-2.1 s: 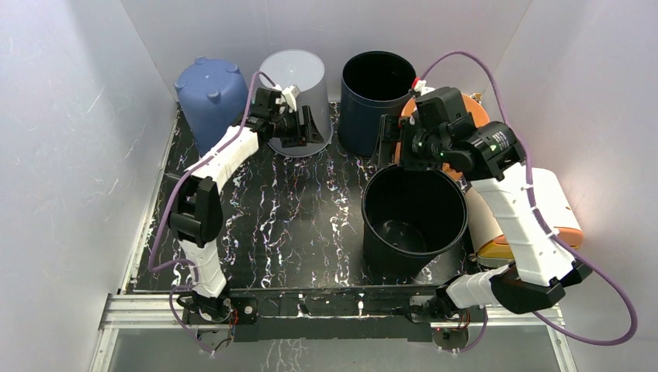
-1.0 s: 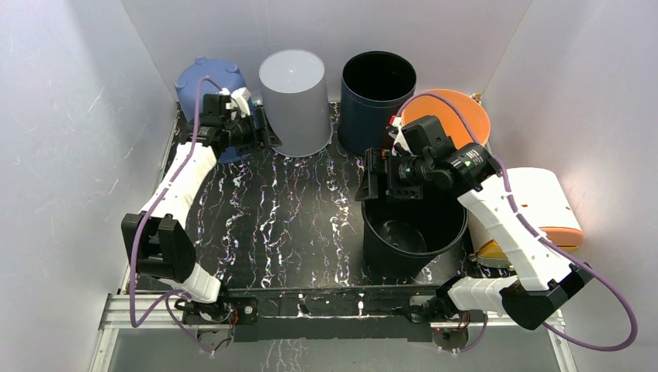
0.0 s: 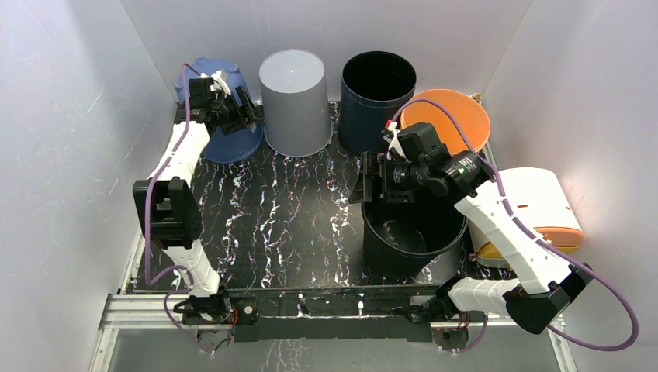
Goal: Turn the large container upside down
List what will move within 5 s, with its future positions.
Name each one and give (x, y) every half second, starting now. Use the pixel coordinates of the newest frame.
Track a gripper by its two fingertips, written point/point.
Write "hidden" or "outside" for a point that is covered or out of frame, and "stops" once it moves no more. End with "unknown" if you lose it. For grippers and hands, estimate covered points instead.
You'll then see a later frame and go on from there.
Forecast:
black ribbed bin: (408, 225) (408, 225) (408, 225) (408, 225) (408, 225) (382, 207) (311, 210) (270, 221) (282, 214) (287, 213) (289, 213)
robot's left gripper: (245, 124)/(261, 117) (237, 123)/(254, 116) (319, 126)/(337, 126) (305, 130)/(323, 128) (287, 137)/(307, 135) (238, 146)/(260, 139) (190, 126)/(220, 112) (219, 150)/(246, 140) (223, 177)/(249, 164) (221, 207)/(243, 188) (227, 222)/(249, 199)
robot's right gripper: (350, 200)/(377, 202) (349, 198)/(376, 199) (349, 196)/(377, 199) (348, 206)/(371, 207) (357, 205)/(362, 206) (324, 195)/(327, 195) (273, 188)/(273, 188) (314, 194)/(322, 195) (326, 192)/(343, 191) (329, 191)/(341, 190) (326, 191)/(337, 189)

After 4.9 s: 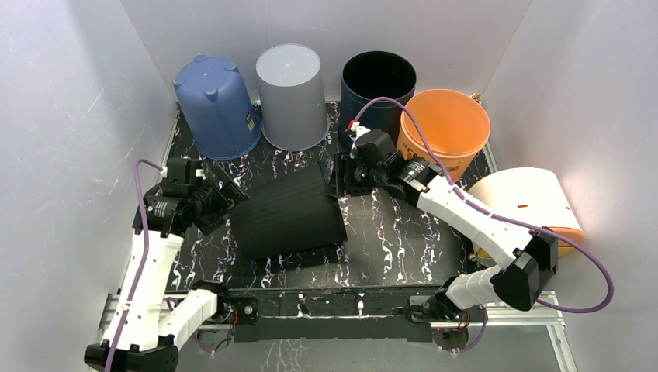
black ribbed bin: (289, 213) (289, 213) (297, 208) (304, 199) (302, 191) (297, 181) (301, 171) (303, 172) (320, 165) (337, 158) (327, 162)
robot's left gripper: (226, 218)/(247, 197) (230, 226)/(252, 204) (248, 224)/(266, 205) (253, 201)/(270, 182) (248, 172)/(265, 155) (264, 153)/(275, 138) (275, 162)/(283, 149) (278, 160)/(285, 147) (280, 157)/(286, 145) (276, 159)/(287, 148) (267, 172)/(283, 160)
robot's right gripper: (327, 191)/(339, 190) (325, 190)/(337, 189) (325, 192)/(337, 191) (330, 184)/(341, 185) (329, 179)/(340, 184) (326, 198)/(341, 206) (331, 213)/(353, 220) (339, 218)/(363, 225) (345, 226)/(370, 233) (346, 190)/(373, 194) (356, 126)/(386, 133)

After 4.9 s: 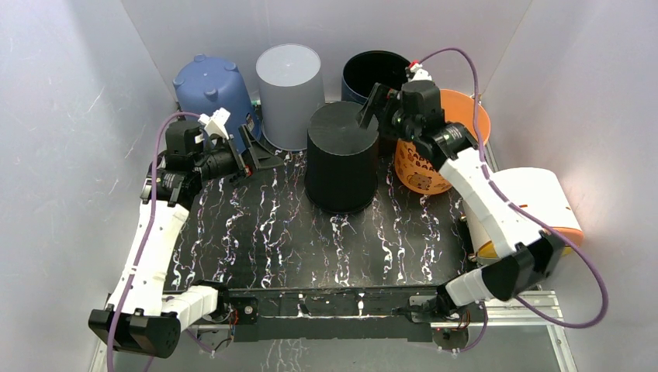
black ribbed bin: (341, 157) (277, 177) (231, 193) (230, 193) (230, 193) (211, 193) (209, 193) stops
orange capybara bucket: (439, 140) (439, 140) (439, 140) (439, 140) (439, 140) (429, 154) (357, 161) (324, 193) (318, 203) (319, 202) (323, 194)
robot's left gripper: (264, 173)/(282, 161) (248, 157)/(268, 147) (249, 139)/(269, 131) (317, 172)/(342, 173) (299, 188)/(325, 186) (266, 168)/(293, 162) (271, 151)/(297, 145) (272, 152)/(298, 146) (269, 171)/(295, 163) (260, 192)/(287, 183) (278, 185)/(300, 174)
robot's right gripper: (357, 116)/(385, 125) (299, 137)/(319, 146) (328, 122)/(351, 129) (402, 102)/(436, 106) (395, 131)/(418, 131) (388, 135)/(388, 135) (349, 137)/(349, 137) (353, 165)/(353, 165) (360, 174)/(378, 180) (346, 176)/(369, 177) (360, 175)/(364, 175)

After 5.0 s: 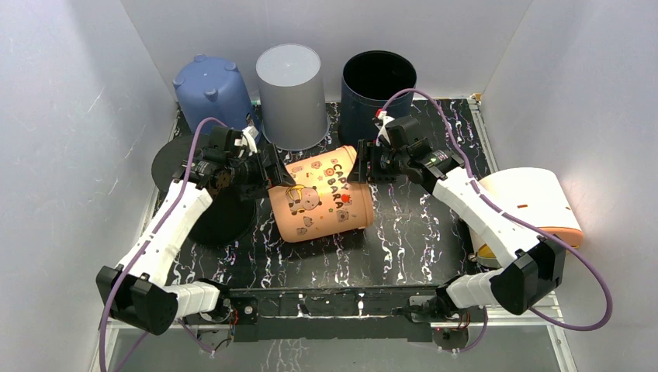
orange capybara bucket: (322, 194) (331, 191) (335, 193) (340, 191) (344, 187) (349, 181) (334, 184) (304, 185) (311, 180) (310, 207) (317, 214)
robot's left gripper: (270, 193)/(295, 183) (283, 180)/(304, 168) (288, 176)/(307, 165) (287, 152)/(307, 143) (281, 149)/(303, 140) (281, 150)/(303, 141) (281, 152)/(304, 143) (277, 152)/(299, 142) (276, 151)/(298, 141) (282, 148)/(302, 139) (279, 134)/(299, 125)
robot's right gripper: (349, 179)/(363, 179) (368, 178)/(369, 179) (373, 189)/(373, 190) (379, 197)/(379, 198) (383, 190)/(382, 192) (385, 186)/(384, 188) (361, 179)/(360, 180) (333, 176)/(333, 178) (362, 201)/(361, 203) (359, 204)/(358, 206) (354, 185)/(353, 199)

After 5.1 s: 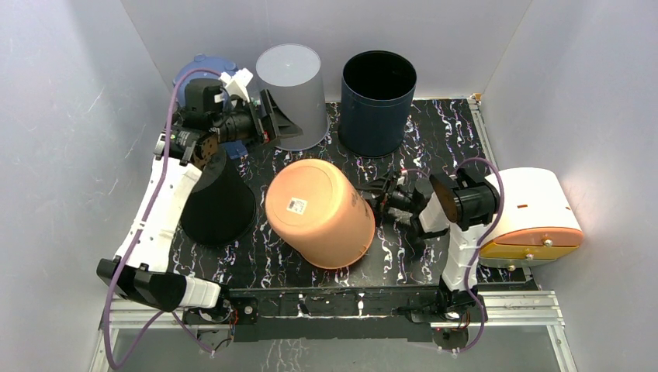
orange capybara bucket: (320, 214) (332, 216) (340, 214) (341, 213) (314, 212) (282, 211) stops
dark navy bin: (376, 103) (376, 103) (376, 103) (376, 103) (376, 103) (376, 103) (378, 108) (383, 124) (379, 148) (381, 139) (386, 151)
robot's left gripper: (281, 140)/(301, 130) (274, 136)/(295, 128) (317, 158)/(340, 161) (349, 178)/(373, 189) (345, 176)/(369, 187) (334, 170)/(360, 179) (336, 172)/(360, 181) (336, 173)/(360, 182) (342, 179)/(366, 187) (348, 165)/(372, 175) (346, 164)/(370, 173)
robot's right gripper: (355, 189)/(353, 202) (358, 160)/(372, 174) (388, 159)/(413, 170) (399, 193)/(425, 206) (330, 203)/(355, 213) (384, 102)/(408, 118) (396, 95)/(414, 112) (418, 127)/(426, 136) (424, 150)/(426, 151) (421, 162)/(421, 163) (414, 189)/(427, 198)

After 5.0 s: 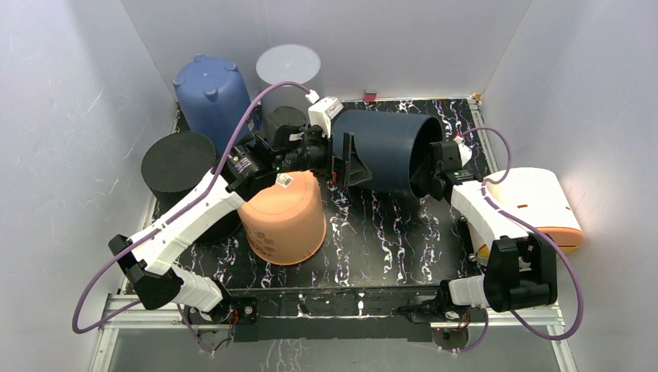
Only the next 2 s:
dark navy bin: (387, 152) (380, 170) (379, 170) (380, 165) (381, 162)
robot's left gripper: (348, 165)/(371, 174) (343, 165)/(367, 174) (325, 150)/(351, 150) (313, 127)/(335, 124) (338, 148)/(351, 145)
robot's right gripper: (415, 181)/(425, 188) (409, 193)/(429, 205) (414, 207)/(438, 219) stops

